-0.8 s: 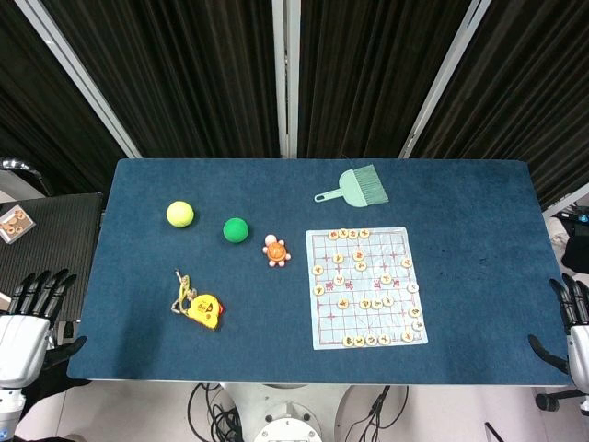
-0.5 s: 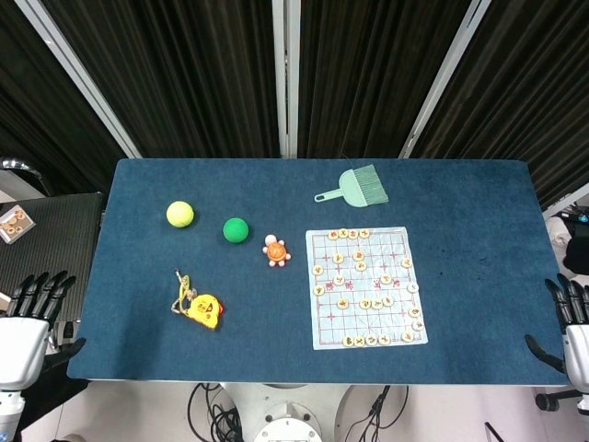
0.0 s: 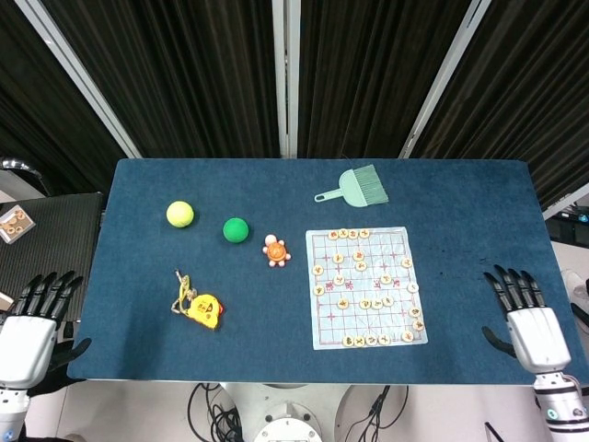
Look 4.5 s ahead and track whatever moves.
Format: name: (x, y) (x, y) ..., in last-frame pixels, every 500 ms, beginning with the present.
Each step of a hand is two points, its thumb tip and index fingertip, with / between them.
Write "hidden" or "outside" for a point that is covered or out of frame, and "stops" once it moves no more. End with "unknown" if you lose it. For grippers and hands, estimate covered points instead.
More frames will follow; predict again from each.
round wooden chess piece: (376, 303) (376, 303) (376, 303) (376, 303) (376, 302) (385, 290) (390, 281) stops
left robot hand: (90, 340)/(82, 278) (92, 344)/(85, 281) (86, 347)/(76, 285) (81, 349)/(71, 285) (78, 349)/(66, 286) (78, 349)/(67, 286) (76, 348)/(65, 285) (74, 347)/(61, 285) (72, 345)/(56, 284) (75, 344)/(62, 282)
right robot hand: (484, 328)/(485, 274) (413, 317)/(399, 273) (390, 312)/(376, 278) (379, 311)/(371, 286) (377, 309)/(370, 290) (385, 298)/(379, 282) (389, 288)/(383, 273) (389, 285)/(384, 272) (387, 286)/(379, 261) (474, 292)/(478, 242)

